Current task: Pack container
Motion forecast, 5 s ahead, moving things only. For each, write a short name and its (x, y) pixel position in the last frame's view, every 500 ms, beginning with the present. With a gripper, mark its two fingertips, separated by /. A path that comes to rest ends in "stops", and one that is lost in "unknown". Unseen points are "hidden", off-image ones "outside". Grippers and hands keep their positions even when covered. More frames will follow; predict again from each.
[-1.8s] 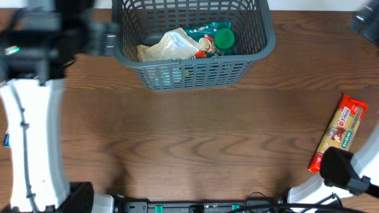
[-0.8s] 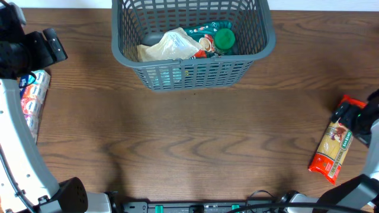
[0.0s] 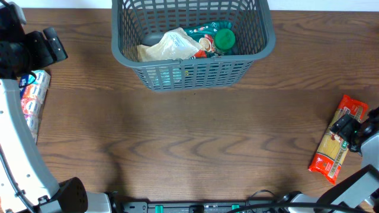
orange spaghetti packet: (338, 138) (338, 137) (332, 130) (329, 85) (307, 29) (236, 16) (190, 30) (185, 49) (184, 59) stops
robot's left gripper: (22, 60)/(60, 46) (22, 60)/(60, 46) (22, 60)/(60, 46) (23, 60)/(61, 46) (22, 60)/(60, 46) (37, 53)/(76, 44) (42, 50)/(81, 42) (42, 49)/(81, 42) (17, 57)/(58, 46) outside/(30, 72) (1, 91)/(35, 92)
robot's right gripper: (339, 127)/(364, 148) (329, 133)/(348, 149) (339, 131)/(340, 132) (327, 82)/(328, 82) outside (223, 1)/(223, 1) (192, 34)/(192, 34) (189, 48)/(194, 21) outside outside outside

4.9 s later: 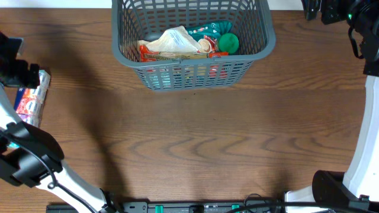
colourful tissue multipack: (27, 109) (27, 109) (26, 109) (25, 108) (24, 70) (98, 25) (180, 22) (183, 34) (180, 43) (179, 44) (177, 45)
robot's left gripper: (2, 83)/(37, 85) (4, 109)/(34, 107) (17, 116)/(42, 114) (27, 114)/(31, 113) (24, 76)/(29, 73) (108, 4)/(115, 10) (175, 17)/(177, 23) (175, 28)/(178, 34) (169, 31)/(178, 51) (115, 17)/(145, 37) (63, 61)/(106, 73)
robot's right gripper: outside outside outside outside outside (305, 2)/outside (358, 16)/outside (358, 27)/outside (352, 26)/outside (304, 5)/outside (298, 33)/(337, 30)

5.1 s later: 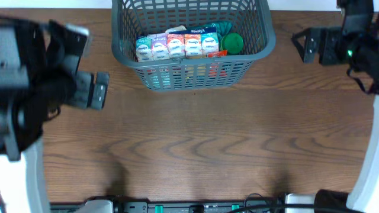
robot's left gripper: (61, 70)/(105, 82) (89, 105)/(123, 114) (92, 106)/(125, 115) (92, 106)/(125, 115) (92, 106)/(125, 114) (92, 106)/(125, 114) (92, 106)/(125, 115) (92, 106)/(125, 115) (92, 106)/(125, 115) (92, 106)/(124, 114) (85, 117)/(122, 125)
robot's right gripper: (300, 42)/(340, 39) (269, 80)/(302, 76) (265, 94)/(298, 89) (266, 95)/(298, 90) (272, 109)/(309, 102) (268, 113)/(305, 106) (261, 120)/(294, 117) stops

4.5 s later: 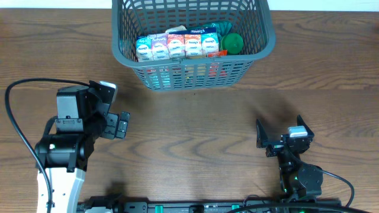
robot's left gripper: (92, 106)/(124, 114) (85, 117)/(122, 125) (84, 112)/(120, 113) (99, 118)/(132, 121) (107, 117)/(138, 123) (109, 117)/(140, 123) (109, 117)/(140, 123) (106, 118)/(138, 122) (84, 124)/(115, 116) (86, 124)/(117, 116) (88, 123)/(118, 116)

